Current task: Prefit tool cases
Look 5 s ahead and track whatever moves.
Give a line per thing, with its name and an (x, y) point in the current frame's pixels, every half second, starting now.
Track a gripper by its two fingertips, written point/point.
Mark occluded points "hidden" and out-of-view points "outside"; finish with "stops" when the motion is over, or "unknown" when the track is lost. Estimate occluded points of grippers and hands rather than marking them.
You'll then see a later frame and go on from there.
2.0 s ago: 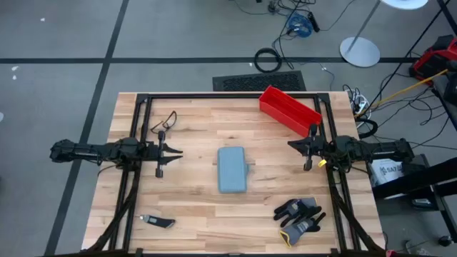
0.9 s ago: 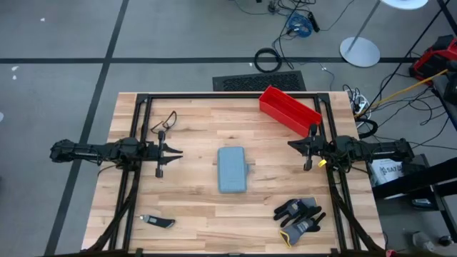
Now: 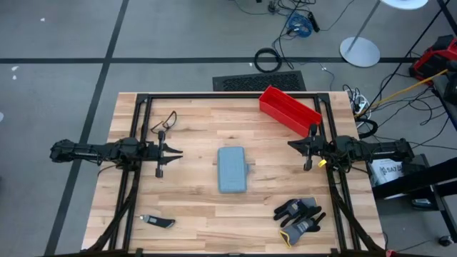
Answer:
robot's left gripper: (184, 154)/(183, 157) (184, 153)/(183, 157) (184, 154)/(183, 157) (184, 154)/(183, 157) (184, 153)/(183, 157) (184, 154)/(183, 157) (183, 152)/(183, 155) (171, 139)/(170, 142) (183, 134)/(184, 137) (215, 149)/(216, 152) (216, 150)/(217, 153)
robot's right gripper: (287, 142)/(287, 142) (287, 142)/(287, 142) (287, 142)/(287, 142) (287, 142)/(287, 142) (287, 142)/(287, 142) (287, 142)/(287, 142) (287, 142)/(287, 142) (292, 137)/(292, 137) (295, 140)/(294, 133) (270, 146)/(273, 139) (260, 161)/(263, 155)

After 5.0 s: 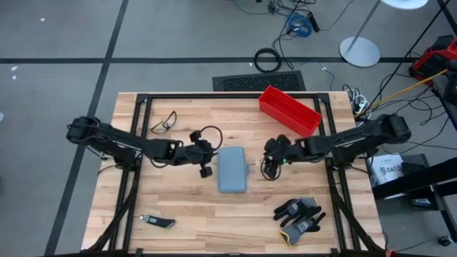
blue-gray tool case: (232, 170) (232, 170) (232, 170) (230, 170) (226, 173) (224, 175) (224, 175) (223, 175) (221, 177) stops
robot's left gripper: (216, 150)/(217, 153) (209, 156)/(209, 159) (207, 156)/(209, 159) (208, 156)/(209, 159) (208, 156)/(209, 159) (207, 156)/(208, 159) (205, 162)/(206, 165) (206, 164)/(207, 167) (207, 164)/(208, 167) (206, 161)/(207, 164) (195, 170)/(196, 172)
robot's right gripper: (260, 161)/(263, 155) (250, 168)/(254, 161) (248, 167)/(252, 161) (244, 169)/(248, 164) (243, 168)/(243, 168) (244, 171)/(244, 170) (242, 175)/(246, 169) (237, 176)/(241, 171) (235, 173)/(235, 173) (234, 171)/(234, 171) (241, 171)/(241, 171)

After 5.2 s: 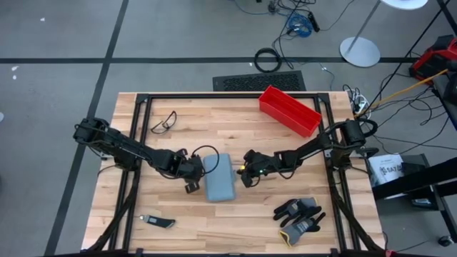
blue-gray tool case: (220, 177) (217, 177) (214, 178) (218, 180) (218, 177) (215, 175) (216, 176) (216, 176) (220, 177) (222, 174) (223, 168)
pink-handled pliers: hidden hidden hidden (215, 184) (218, 182) (218, 182) (218, 182) (218, 182) (224, 184) (227, 179) (231, 169)
pink tape measure: hidden hidden hidden hidden (216, 153) (209, 152) (206, 153) (206, 153) (210, 155) (209, 155) (205, 155)
robot's left gripper: (196, 170)/(197, 173) (201, 171)/(202, 174) (205, 166)/(206, 169) (208, 164)/(209, 167) (202, 157)/(203, 160) (201, 158)/(202, 161) (184, 151)/(186, 154) (179, 156)/(181, 158) (185, 166)/(187, 169) (189, 173)/(191, 175) (191, 177)/(192, 180)
robot's right gripper: (236, 172)/(236, 172) (229, 172)/(229, 172) (220, 175)/(220, 175) (213, 166)/(213, 166) (215, 154)/(215, 154) (214, 156)/(214, 156) (231, 173)/(231, 173) (248, 187)/(248, 187) (238, 214)/(238, 214) (230, 213)/(230, 213) (239, 194)/(239, 194)

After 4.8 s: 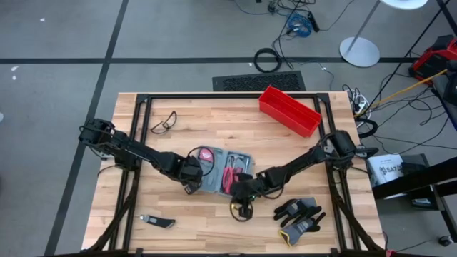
pink-handled pliers: (229, 174) (233, 162) (233, 162) (234, 162) (234, 162) (234, 162) (233, 162) (236, 161) (245, 157) (254, 153) (260, 152)
robot's left gripper: (188, 176)/(190, 179) (193, 177)/(195, 180) (197, 167)/(199, 170) (196, 143)/(198, 146) stops
robot's right gripper: (235, 200)/(235, 200) (243, 188)/(243, 188) (240, 179)/(240, 179) (240, 167)/(241, 162) (235, 168)/(238, 160) (236, 162)/(236, 162) (233, 160)/(233, 160) (234, 166)/(235, 160) (234, 168)/(234, 166) (245, 157)/(246, 155) (265, 151)/(266, 149)

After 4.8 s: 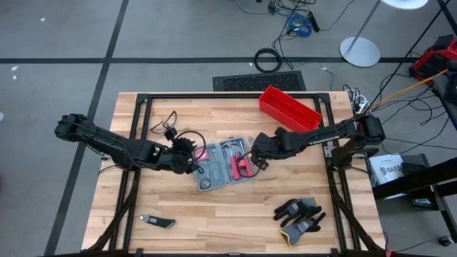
blue-gray tool case: (224, 164) (224, 164) (224, 164) (224, 164) (224, 164) (224, 164) (223, 164) (224, 166) (212, 180) (203, 189) (199, 196)
pink tape measure: (201, 154) (201, 154) (201, 154) (201, 154) (201, 154) (201, 154) (201, 154) (202, 154) (201, 159) (200, 163) (200, 173)
robot's left gripper: (196, 142)/(197, 145) (196, 143)/(197, 146) (196, 143)/(197, 146) (196, 143)/(197, 146) (191, 141)/(193, 144) (180, 140)/(182, 143) (189, 146)/(190, 149) (194, 149)/(196, 151) (196, 149)/(197, 151) (197, 149)/(199, 152) (205, 149)/(206, 151)
robot's right gripper: (264, 148)/(266, 146) (266, 154)/(267, 153) (263, 157)/(267, 154) (255, 153)/(258, 150) (231, 154)/(233, 149) (209, 149)/(211, 143) (203, 158)/(207, 151) (203, 159)/(207, 153) (202, 160)/(204, 157) (197, 160)/(198, 159) (197, 159)/(197, 156)

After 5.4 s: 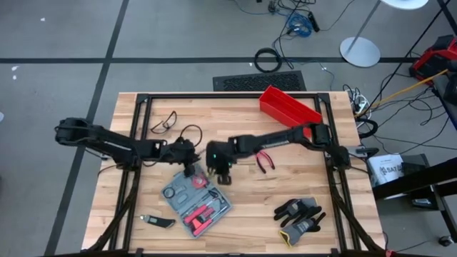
blue-gray tool case: (196, 201) (196, 201) (196, 201) (196, 200) (197, 198) (197, 198) (197, 198) (197, 198) (198, 198) (202, 193) (210, 181)
pink tape measure: (199, 181) (199, 181) (199, 181) (200, 181) (207, 175) (217, 156) (222, 152) (226, 147) stops
robot's left gripper: (199, 158)/(200, 160) (196, 155)/(197, 157) (196, 152)/(197, 155) (196, 151)/(197, 154) (195, 150)/(197, 153) (195, 150)/(197, 152) (195, 152)/(197, 154) (189, 156)/(191, 158) stops
robot's right gripper: (214, 172)/(214, 169) (210, 186)/(210, 182) (207, 191)/(207, 184) (207, 190)/(207, 184) (216, 168)/(216, 168) (219, 145)/(219, 145) (219, 143)/(221, 138) (231, 170)/(231, 165) (215, 200)/(215, 197) (227, 191)/(227, 191) (230, 158)/(230, 158)

